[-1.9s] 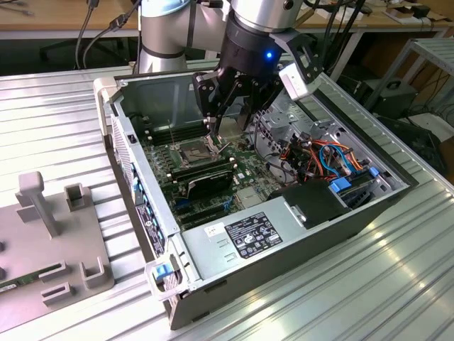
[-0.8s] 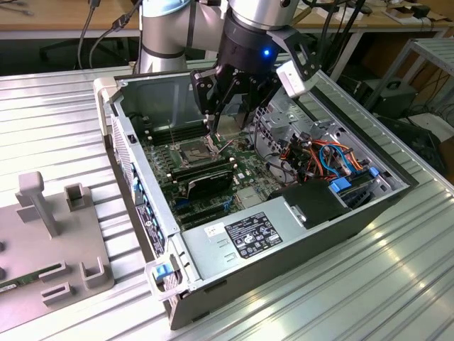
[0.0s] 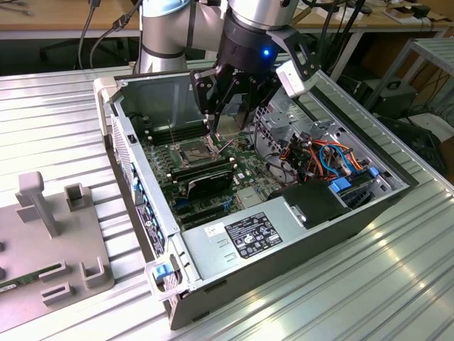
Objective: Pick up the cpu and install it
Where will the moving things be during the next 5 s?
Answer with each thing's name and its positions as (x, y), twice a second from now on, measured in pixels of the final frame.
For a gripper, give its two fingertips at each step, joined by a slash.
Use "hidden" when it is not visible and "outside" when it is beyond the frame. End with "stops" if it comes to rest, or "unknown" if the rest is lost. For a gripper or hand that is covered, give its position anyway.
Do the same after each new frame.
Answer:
square silver CPU: (228, 127) (227, 127) (224, 127) (222, 127) (221, 126) (221, 126) (221, 126) (220, 128) (217, 128) (214, 126) (211, 127)
gripper: (238, 129)/(214, 133) (237, 130)/(213, 134) (235, 129)/(211, 133) (231, 129)/(208, 132) (231, 129)/(208, 132) (231, 129)/(208, 132) (231, 129)/(208, 132) (230, 130)/(207, 134) (228, 130)/(205, 134) (223, 128)/(201, 132) (220, 129)/(198, 133)

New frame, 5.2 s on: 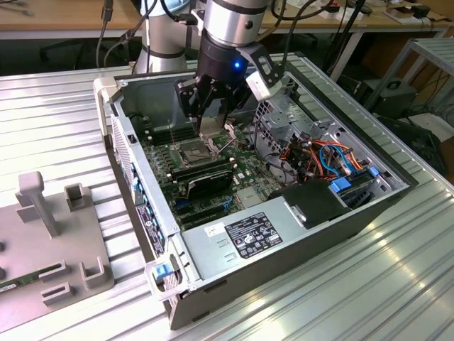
square silver CPU: (210, 127) (209, 128) (207, 128) (206, 129) (205, 130) stops

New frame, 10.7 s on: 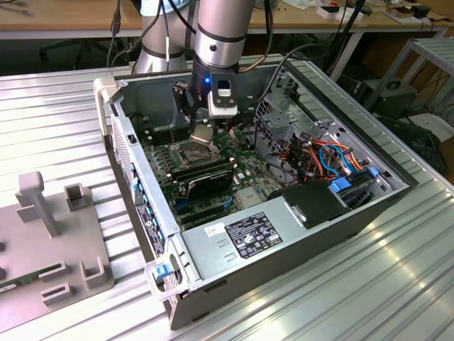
gripper: (214, 141)/(195, 134) (213, 142)/(195, 134) (213, 144)/(196, 134) (212, 145)/(197, 134) (212, 147)/(198, 134) (211, 147)/(199, 134) stops

